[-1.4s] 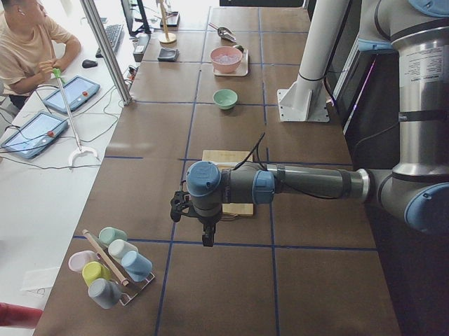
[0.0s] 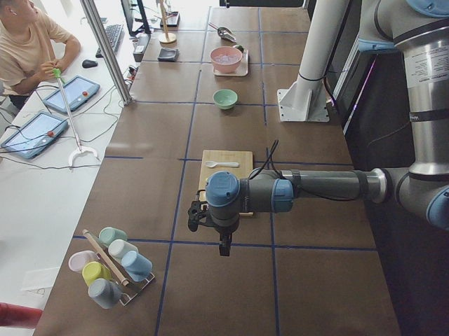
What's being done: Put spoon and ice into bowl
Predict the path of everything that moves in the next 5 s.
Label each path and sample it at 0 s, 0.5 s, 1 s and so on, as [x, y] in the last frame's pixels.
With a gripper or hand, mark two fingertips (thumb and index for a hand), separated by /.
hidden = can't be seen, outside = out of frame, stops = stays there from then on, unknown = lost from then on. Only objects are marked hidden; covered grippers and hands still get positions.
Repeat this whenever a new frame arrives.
clear ice cube: [226, 60] [226, 60] [226, 60] [226, 60] [226, 60] [226, 60] [226, 60] [226, 60] [226, 65] [225, 69] [225, 84]
right gripper: [228, 8]/[228, 6] [227, 25]/[227, 23] [227, 42]/[227, 40] [227, 53]/[227, 51] [227, 58]/[227, 56] [226, 60]/[226, 58] [226, 61]/[226, 59] [226, 61]/[226, 59] [226, 65]/[226, 63] [225, 70]/[225, 68] [225, 84]/[225, 82]

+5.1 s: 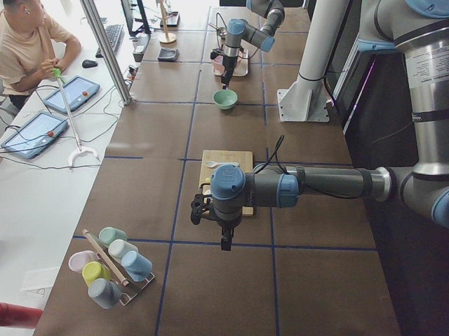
white plastic spoon: [221, 165] hidden hidden hidden hidden hidden [221, 165] [221, 164] [221, 164] [221, 164] [218, 149]
clear ice cube: [224, 88] [224, 93] [224, 98] [224, 103] [224, 103] [224, 103] [224, 103] [224, 103] [224, 103] [224, 103] hidden
left gripper: [226, 251]/[226, 248] [221, 230]/[221, 227] [217, 208]/[217, 206] [214, 189]/[214, 187] [217, 183]/[217, 179] [220, 176]/[220, 171] [222, 171]/[222, 166] [222, 171]/[222, 166] [222, 169]/[222, 165] [222, 167]/[222, 164] [221, 152]/[221, 149]
right gripper: [224, 89]/[224, 87] [222, 74]/[222, 72] [219, 60]/[219, 58] [216, 46]/[217, 44] [218, 38]/[218, 36] [220, 30]/[220, 28] [221, 24]/[221, 22] stops

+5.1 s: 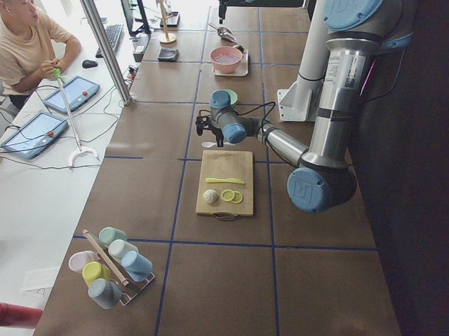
white plastic spoon: [217, 144] [222, 128] [227, 111] [231, 97] hidden hidden hidden [231, 97] stops
left gripper: [220, 147]/[220, 144] [225, 129]/[225, 127] [230, 112]/[229, 109] [233, 98]/[233, 96] [231, 111]/[231, 107] [225, 130]/[226, 125] [215, 160]/[217, 154] [206, 189]/[209, 183] [202, 210]/[206, 204] [204, 223]/[206, 217] [206, 237]/[206, 230]
right gripper: [221, 24]/[221, 22] [221, 24]/[221, 22] [221, 24]/[221, 22] [221, 23]/[221, 21] [222, 21]/[222, 18] [223, 17]/[223, 15] [224, 14]/[224, 12] [225, 10]/[225, 8] stops
human hand on the left: [53, 63]/[56, 69] [53, 63]/[56, 69] [53, 63]/[56, 69] [53, 63]/[56, 69] [53, 63]/[56, 69] [53, 63]/[56, 69] [53, 63]/[56, 69] [53, 63]/[56, 69] [51, 61]/[55, 67] [47, 56]/[53, 63] [44, 52]/[51, 60]
human hand on the right: [55, 60]/[51, 65] [55, 60]/[51, 65] [55, 60]/[51, 65] [55, 60]/[51, 65] [55, 60]/[51, 65] [55, 60]/[51, 65] [54, 60]/[51, 65] [54, 60]/[51, 65] [52, 59]/[48, 65] [48, 59]/[43, 64] [45, 59]/[38, 64]

